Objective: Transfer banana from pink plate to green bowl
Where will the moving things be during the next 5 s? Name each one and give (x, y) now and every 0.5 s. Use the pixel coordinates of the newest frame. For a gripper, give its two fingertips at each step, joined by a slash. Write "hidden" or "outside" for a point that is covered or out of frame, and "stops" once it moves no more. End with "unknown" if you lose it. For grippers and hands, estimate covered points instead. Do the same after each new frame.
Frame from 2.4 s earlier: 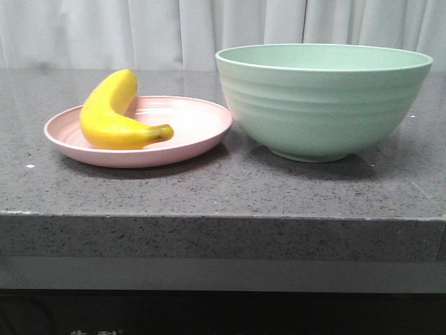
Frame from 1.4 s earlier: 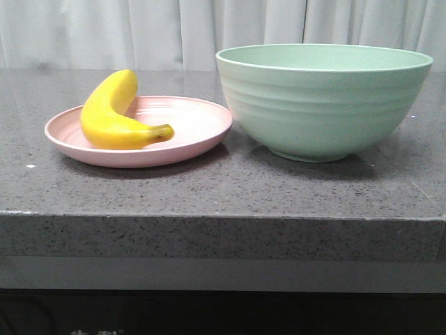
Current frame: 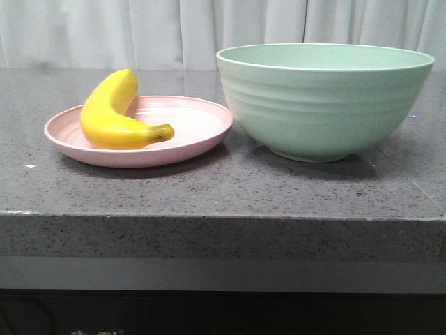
yellow banana: (116, 114) (116, 114) (116, 113) (116, 92) (117, 71) (117, 50) (124, 33) (128, 25) (128, 17) (135, 35) (250, 16)
robot's left gripper: outside outside (40, 80)/(95, 74) (75, 121)/(125, 117) (93, 126)/(124, 123) (97, 65)/(122, 60) (124, 8)/outside (147, 10)/outside (147, 10)/outside (142, 2)/outside (131, 7)/outside

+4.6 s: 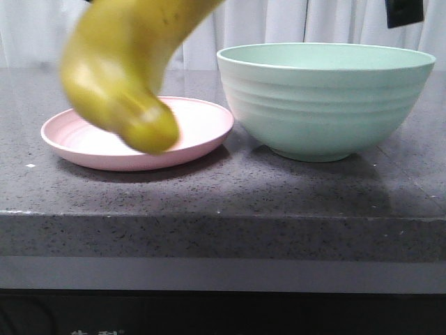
yellow banana: (138, 45) (294, 4) (307, 48) (305, 75) (306, 79) stops
robot's left gripper: (134, 5)/outside (131, 7)/outside (131, 7)/outside (131, 7)/outside (94, 6)/outside outside outside outside outside outside outside
robot's right gripper: outside outside outside/(324, 12) (303, 1)/(325, 14) outside outside outside outside outside outside outside

